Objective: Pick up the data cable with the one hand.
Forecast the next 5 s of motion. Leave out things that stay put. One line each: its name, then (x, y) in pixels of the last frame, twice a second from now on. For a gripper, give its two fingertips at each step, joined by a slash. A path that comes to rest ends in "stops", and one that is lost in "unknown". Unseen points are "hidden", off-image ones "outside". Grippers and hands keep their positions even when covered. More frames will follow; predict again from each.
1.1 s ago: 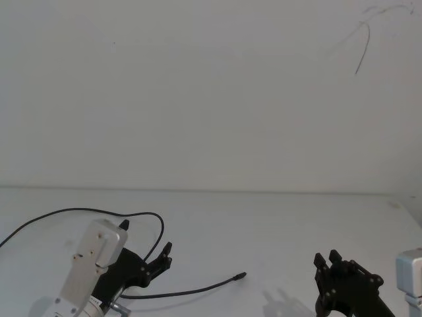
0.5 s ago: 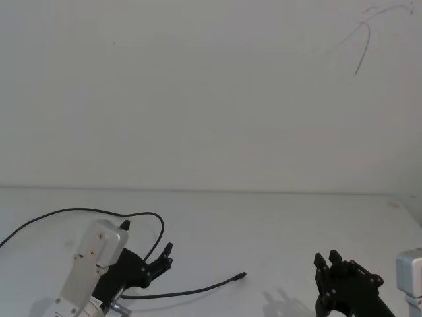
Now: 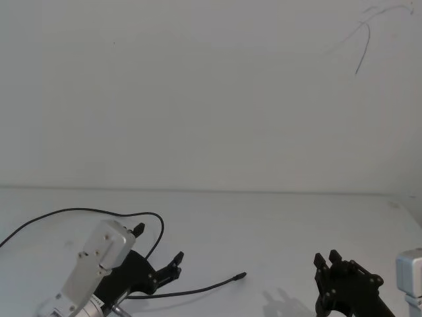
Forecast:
black data cable: (129, 251) (129, 251) (129, 251) (129, 252) (129, 252) (129, 252) (131, 254) (134, 260) (136, 263) (137, 265) (133, 266)
black electric screwdriver: (327, 295) (327, 295) (327, 295) (327, 295) (327, 295) (327, 295) (327, 295) (327, 295) (327, 295) (325, 292) (315, 281)
left gripper: (143, 225)/(182, 253) (162, 240)/(193, 277) (178, 266)/(200, 312) (189, 292)/(196, 316) (186, 279)/(193, 316) (190, 279)/(195, 316) (198, 298)/(200, 316) (203, 314)/(202, 316) (202, 316)/(201, 316) (196, 315)/(195, 316) (185, 316)/(184, 316)
right gripper: (318, 254)/(333, 251) (318, 254)/(333, 251) (318, 254)/(333, 251) (318, 254)/(333, 251) (318, 254)/(333, 251) (318, 254)/(333, 251) (318, 254)/(333, 251) (318, 254)/(333, 251) (318, 254)/(333, 251) (316, 252)/(332, 249) (310, 239)/(325, 237)

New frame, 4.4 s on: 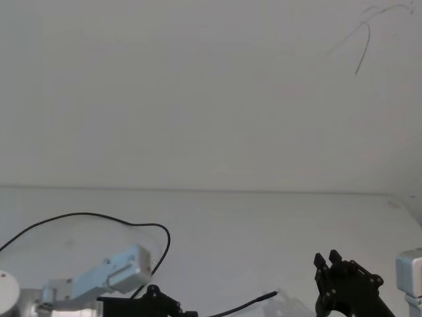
black data cable: (137, 264) (134, 266) (131, 268) (128, 269) stops
black electric screwdriver: (327, 295) (317, 283) (306, 272) (296, 260) (277, 258) (275, 261) (277, 264) (279, 268) (281, 271) (286, 267) (286, 264)
left gripper: (198, 315)/(197, 316) (187, 316)/(187, 316) (177, 316)/(176, 316) (167, 316)/(166, 316) stops
right gripper: (318, 254)/(333, 251) (311, 242)/(326, 239) (304, 229)/(319, 227) (297, 217)/(312, 215) (279, 212)/(293, 212) (275, 215)/(290, 215) (275, 220)/(290, 219) (275, 225)/(290, 223) (277, 227)/(292, 225) (283, 223)/(297, 221) (285, 220)/(300, 219)

